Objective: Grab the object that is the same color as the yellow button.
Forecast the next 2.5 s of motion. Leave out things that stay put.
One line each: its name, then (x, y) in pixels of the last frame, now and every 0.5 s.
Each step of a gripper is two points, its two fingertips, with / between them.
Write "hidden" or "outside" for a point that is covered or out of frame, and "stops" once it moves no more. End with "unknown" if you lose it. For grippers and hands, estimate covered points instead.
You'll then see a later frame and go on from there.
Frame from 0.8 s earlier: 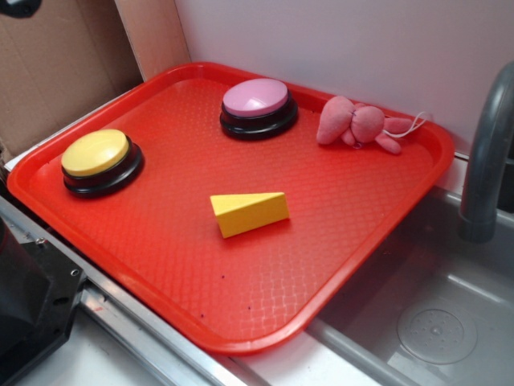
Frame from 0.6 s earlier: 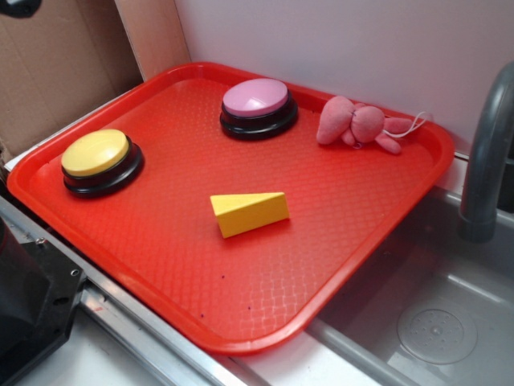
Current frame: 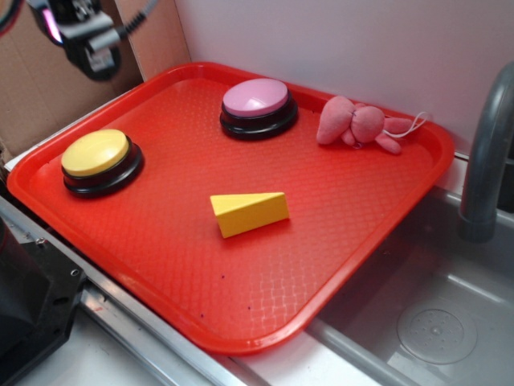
yellow triangular block: (249, 212) (249, 212) (249, 211) (249, 210) (204, 131) (159, 53)
robot's right gripper: (83, 54)/(114, 79) (193, 130)/(209, 165) (228, 188)/(241, 228) (244, 211)/(253, 243) (204, 166)/(220, 186) (143, 51)/(171, 52)

